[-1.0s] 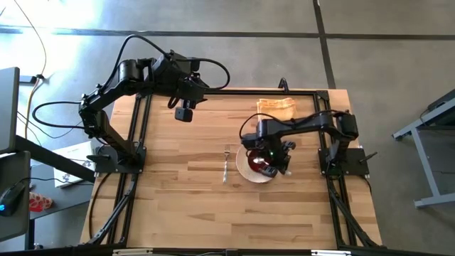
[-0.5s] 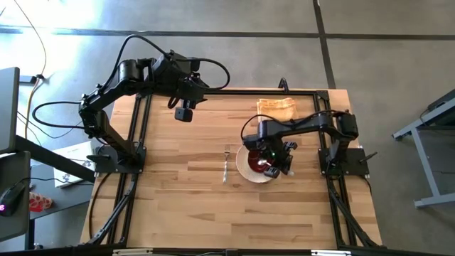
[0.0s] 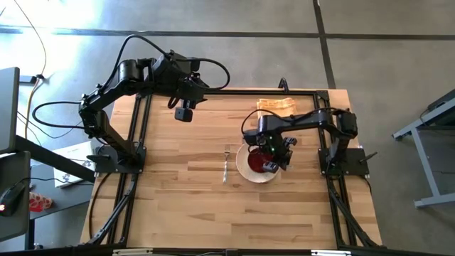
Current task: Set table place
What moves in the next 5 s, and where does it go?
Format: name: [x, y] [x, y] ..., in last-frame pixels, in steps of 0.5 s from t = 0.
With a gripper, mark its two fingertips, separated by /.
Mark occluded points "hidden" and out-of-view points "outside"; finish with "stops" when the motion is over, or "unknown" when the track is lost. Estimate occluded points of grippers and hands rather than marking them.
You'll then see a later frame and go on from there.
robot's left gripper: [208, 88]/[206, 99] [208, 89]/[206, 99] [206, 90]/[203, 101] [207, 90]/[204, 100] [207, 90]/[204, 100] [207, 90]/[205, 100] [207, 90]/[205, 100] [201, 99]/[199, 110] [192, 131]/[192, 133] [187, 137]/[187, 137] [184, 134]/[184, 134]
robot's right gripper: [285, 171]/[287, 168] [273, 158]/[275, 155] [272, 167]/[272, 167] [288, 187]/[288, 187] [297, 177]/[297, 177] [287, 168]/[287, 168] [283, 159]/[283, 159] [296, 122]/[296, 122] [303, 126]/[303, 126] [308, 127]/[308, 127] [304, 138]/[304, 138]

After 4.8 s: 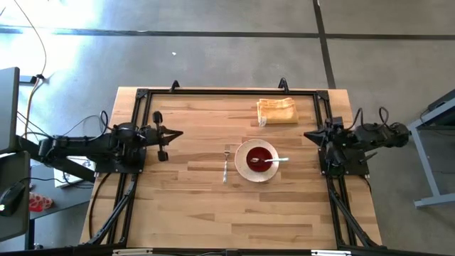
robot's right gripper: [304, 134]/[304, 134] [303, 138]/[303, 138] [288, 147]/[288, 147] stops

